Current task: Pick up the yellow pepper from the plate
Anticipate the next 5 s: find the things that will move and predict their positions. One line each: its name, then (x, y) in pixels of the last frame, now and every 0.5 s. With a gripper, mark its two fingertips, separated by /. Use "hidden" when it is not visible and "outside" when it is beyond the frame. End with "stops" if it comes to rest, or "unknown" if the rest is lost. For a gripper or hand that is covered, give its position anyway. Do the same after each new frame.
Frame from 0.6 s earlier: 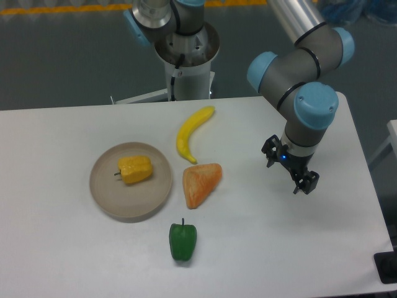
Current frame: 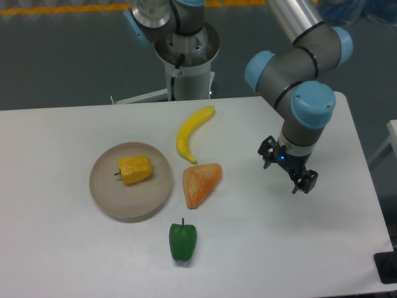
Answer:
yellow bell pepper: (135, 169) (135, 169) (135, 169) (135, 169) (135, 169) (148, 173) (170, 180) (238, 181) (276, 176) (287, 173) (287, 173)
gripper: (297, 190)/(271, 167) (254, 196)/(228, 174) (194, 190)/(175, 164) (147, 175)/(134, 149) (138, 178)/(126, 152) (133, 179)/(129, 170) (163, 188)/(157, 179) (251, 187)/(241, 181) (286, 180)/(277, 174) (295, 178)/(286, 172) (291, 177)/(285, 173)

